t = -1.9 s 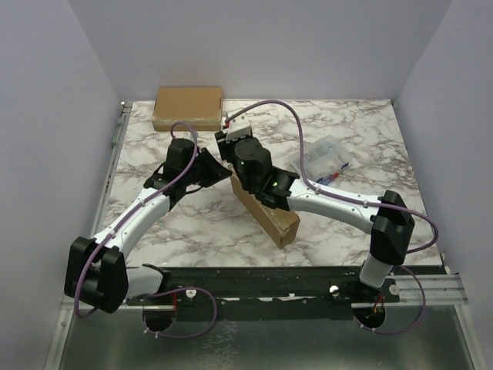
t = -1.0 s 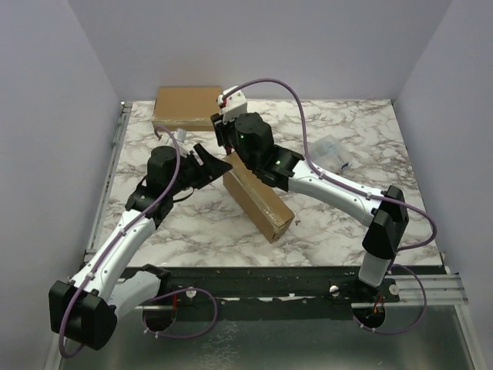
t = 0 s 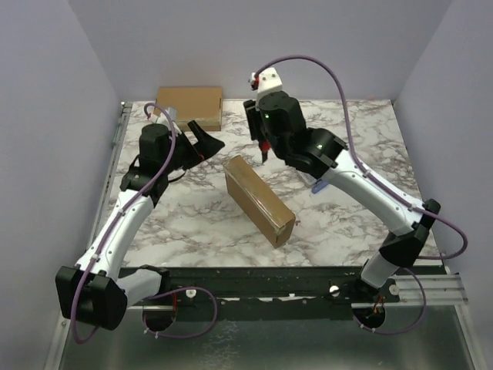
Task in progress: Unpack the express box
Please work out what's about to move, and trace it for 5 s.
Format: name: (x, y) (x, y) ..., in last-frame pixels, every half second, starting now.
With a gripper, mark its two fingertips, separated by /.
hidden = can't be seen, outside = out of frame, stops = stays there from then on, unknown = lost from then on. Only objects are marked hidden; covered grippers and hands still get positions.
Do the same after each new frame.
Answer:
taped cardboard express box: (260, 201) (265, 205) (270, 208) (276, 212) stops
red utility knife: (264, 146) (283, 166) (302, 186) (320, 206) (287, 189) (254, 173) (234, 164) (232, 167) (231, 169) stops
left gripper: (225, 144)/(193, 120) (232, 158)/(200, 133) (239, 172)/(207, 146) (246, 187)/(214, 160) (245, 184)/(222, 163) (243, 182)/(229, 165) (242, 182)/(233, 168) stops
right gripper: (256, 140)/(269, 140) (275, 158)/(288, 157) (295, 175)/(307, 175) (314, 192)/(326, 193) (278, 173)/(284, 181) (242, 155)/(242, 168) (218, 145)/(216, 163) (216, 149)/(215, 166) (213, 152)/(214, 170) stops

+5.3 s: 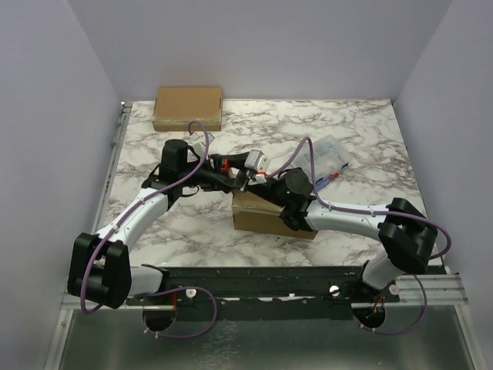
taped cardboard express box: (275, 213) (277, 214) (279, 214) (281, 215) (281, 212) (280, 210) (280, 210) (281, 210) stops
red utility knife: (229, 171) (235, 175) (240, 169) (243, 166) (243, 166) (242, 166) (240, 167) (239, 166) (237, 163) (256, 170) (305, 192)
left gripper: (240, 185)/(232, 170) (238, 183)/(214, 149) (241, 199)/(229, 183) (243, 206)/(239, 201) (245, 200)/(240, 195) (243, 200)/(237, 194) (226, 194)/(220, 190) (224, 189)/(217, 182) (239, 186)/(232, 174) (247, 182)/(237, 163) (246, 175)/(228, 149)
right gripper: (210, 155)/(211, 173) (215, 159)/(210, 174) (226, 150)/(216, 163) (232, 146)/(220, 159) (229, 148)/(218, 161) (228, 148)/(217, 160) (227, 149)/(216, 162) (224, 148)/(216, 161) (222, 145)/(217, 159) (242, 152)/(242, 164) (295, 175)/(303, 181)

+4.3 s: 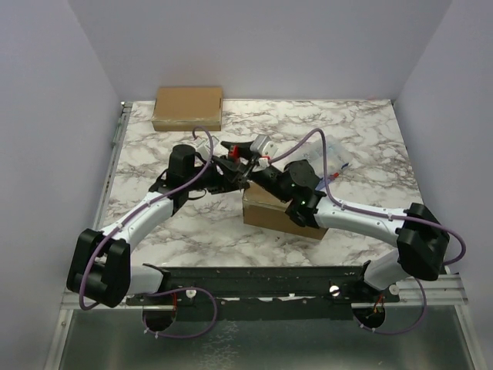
taped cardboard express box: (285, 210) (285, 210) (285, 210) (285, 210) (285, 210) (285, 210) (286, 210) (287, 209) (291, 210) (281, 207) (267, 204)
red utility knife: (236, 161) (285, 183) (334, 205) (324, 204) (326, 191) (322, 196) (317, 204) (315, 201) (314, 195) (308, 203) (302, 212)
left gripper: (248, 184)/(241, 169) (246, 177)/(231, 155) (245, 170)/(222, 140) (241, 189)/(214, 158) (249, 194)/(221, 161) (260, 204)/(237, 170) (273, 217)/(256, 182) (279, 205)/(262, 171) (272, 205)/(257, 172) (258, 202)/(241, 170) (247, 189)/(229, 160)
right gripper: (221, 143)/(218, 158) (274, 166)/(279, 174) (327, 189)/(340, 190) (314, 187)/(328, 185) (316, 177)/(330, 175) (309, 184)/(324, 179) (299, 194)/(315, 187) (299, 189)/(315, 184) (303, 182)/(319, 179) (295, 189)/(312, 188) (289, 196)/(306, 198)

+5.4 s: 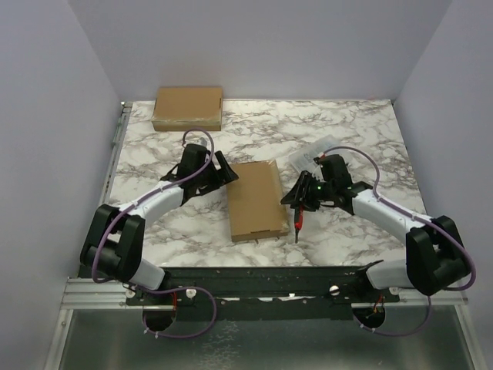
red utility knife: (298, 219) (297, 200) (296, 182) (290, 174) (283, 167) (276, 159) (277, 160) (295, 183) (287, 159) (285, 158) (282, 157)
left gripper: (238, 178)/(220, 151) (264, 186)/(250, 169) (289, 194)/(280, 187) (290, 191)/(281, 182) (284, 188)/(275, 175) (278, 184)/(270, 169) (278, 185)/(269, 170) (265, 195)/(252, 181) (269, 216)/(253, 200) (276, 224)/(257, 202) (284, 232)/(262, 203)
right gripper: (283, 202)/(301, 207) (281, 181)/(292, 181) (279, 161)/(283, 155) (276, 160)/(281, 153) (274, 161)/(280, 153) (272, 161)/(280, 153) (266, 170)/(276, 160) (294, 172)/(302, 179) (286, 151)/(292, 160) (283, 150)/(289, 159) (281, 150)/(286, 159)

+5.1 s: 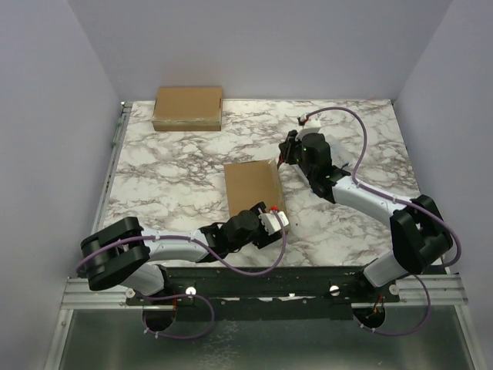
red utility knife: (282, 157) (282, 157) (283, 156) (282, 156) (281, 158) (280, 159) (280, 161) (281, 168) stops
right gripper: (280, 150)/(286, 159) (280, 149)/(286, 158) (280, 148)/(286, 158) (280, 149)/(286, 159) (279, 150)/(285, 160) (278, 151)/(284, 161) (278, 154)/(284, 164) (279, 162)/(284, 173) stops

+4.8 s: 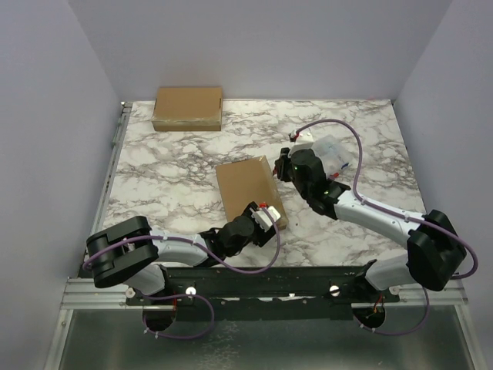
right gripper: (277, 165)/(283, 176) (276, 166)/(282, 177) (276, 166)/(282, 177) (276, 166)/(282, 177) (276, 166)/(282, 177) (275, 167)/(281, 178) (274, 168)/(280, 179) (275, 172)/(281, 183) (274, 183)/(280, 194) (273, 195)/(279, 206) (272, 202)/(279, 213)

